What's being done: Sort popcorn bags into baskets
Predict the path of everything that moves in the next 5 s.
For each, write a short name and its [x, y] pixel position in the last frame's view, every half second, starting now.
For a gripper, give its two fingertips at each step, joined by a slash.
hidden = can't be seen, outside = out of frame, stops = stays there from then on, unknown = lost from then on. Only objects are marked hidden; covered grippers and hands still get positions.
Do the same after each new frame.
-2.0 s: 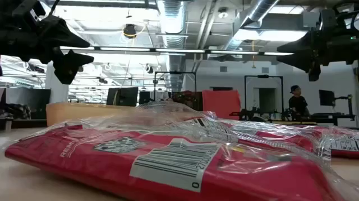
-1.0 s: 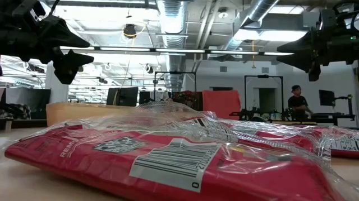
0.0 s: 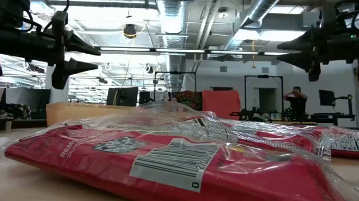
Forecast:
red wrapped popcorn bag: hidden hidden hidden hidden [104, 119] [124, 95] [130, 72] [121, 81] [119, 99] [119, 108] hidden
robot's left gripper: [98, 66]/[99, 54] [104, 26]/[101, 10] [111, 66]/[104, 47] [114, 125]/[104, 113] [92, 131]/[92, 129] [123, 94]/[123, 94] [136, 66]/[137, 65] [120, 82]/[121, 82] [118, 101]/[118, 101] [115, 103]/[121, 100] [119, 99]/[131, 90]

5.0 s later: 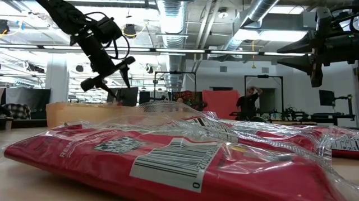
red wrapped popcorn bag: hidden hidden hidden hidden hidden hidden hidden [140, 89] [108, 93] [79, 96] [80, 99]
red wrapped popcorn bag: [278, 140] [278, 140] [283, 140] [289, 141] [294, 142] stops
robot's left gripper: [119, 99]/[131, 90] [140, 73]/[147, 59] [145, 86]/[144, 71] [154, 120]/[151, 107] [149, 134]/[150, 127] [135, 144]/[133, 141] [132, 138]/[132, 138] [129, 87]/[130, 87] [78, 74]/[78, 74] [68, 95]/[69, 95] [71, 98]/[72, 98]

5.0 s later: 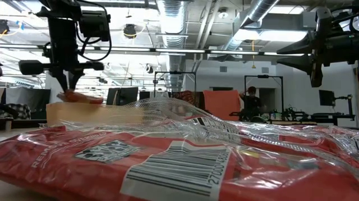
robot's left gripper: [71, 98]/[72, 98] [69, 99]/[82, 96] [147, 71]/[157, 62] [185, 98]/[189, 94] [178, 128]/[176, 128] [169, 132]/[169, 132] [178, 107]/[178, 107] [151, 109]/[153, 109] [147, 125]/[150, 124] [144, 140]/[145, 138] [165, 117]/[165, 117]

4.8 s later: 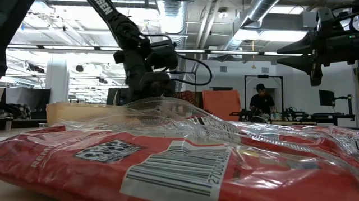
red wrapped popcorn bag: hidden [185, 108] hidden hidden hidden hidden hidden [174, 107] [168, 89] [144, 76] [126, 91]
robot's left gripper: [150, 134]/[150, 134] [176, 91]/[176, 91] [163, 91]/[163, 91] [166, 87]/[167, 84] [183, 110]/[184, 106] [176, 138]/[176, 136] [178, 131]/[178, 131] [182, 101]/[183, 101] [169, 84]/[169, 84] [139, 73]/[140, 73] [117, 89]/[117, 89]

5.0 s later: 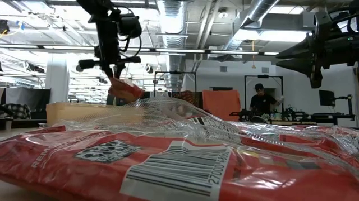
red wrapped popcorn bag: [126, 91] [119, 97] hidden hidden hidden hidden hidden hidden hidden hidden hidden
red wrapped popcorn bag: hidden hidden hidden hidden hidden hidden hidden hidden [157, 94] [118, 87] [93, 95]
robot's left gripper: [117, 89]/[117, 89] [109, 98]/[110, 98] [105, 99]/[110, 98] [140, 90]/[147, 85] [166, 100]/[175, 92] [163, 126]/[173, 126] [158, 142]/[160, 142] [166, 124]/[166, 124] [151, 89]/[151, 89] [109, 79]/[109, 79] [78, 94]/[78, 94]

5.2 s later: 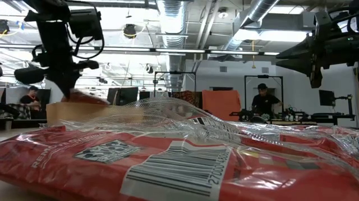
red wrapped popcorn bag: [174, 169] [174, 169] [174, 169] [174, 169] [174, 169] [174, 169] [174, 169] [174, 169] [174, 169] [168, 169] [164, 171]
red wrapped popcorn bag: [214, 132] [214, 132] [214, 132] [214, 132] [214, 132] [214, 132] [214, 132] [214, 132] [214, 132] [199, 132] [184, 132]
red wrapped popcorn bag: [294, 142] [294, 142] [294, 142] [294, 142] [294, 142] [294, 142] [294, 142] [294, 142] [294, 142] [261, 140] hidden
red wrapped popcorn bag: [343, 142] [343, 142] [343, 142] [343, 142] [343, 142] [343, 142] [343, 142] [343, 142] [343, 142] [272, 135] hidden
robot's left gripper: [72, 100]/[72, 100] [57, 104]/[60, 103] [75, 96]/[86, 93] [93, 94]/[93, 94] [85, 108]/[85, 108] [94, 93]/[96, 93] [144, 45]/[148, 24] [138, 52]/[144, 31] [124, 64]/[131, 46] [119, 69]/[125, 51] [124, 72]/[130, 58]
robot's right gripper: [275, 58]/[276, 65] [275, 58]/[276, 65] [275, 57]/[276, 66] [275, 58]/[276, 65] [275, 58]/[276, 65] [275, 58]/[276, 66] [280, 53]/[278, 61] [343, 76]/[342, 77] outside [291, 148]/[290, 148] [189, 122]/[189, 122]

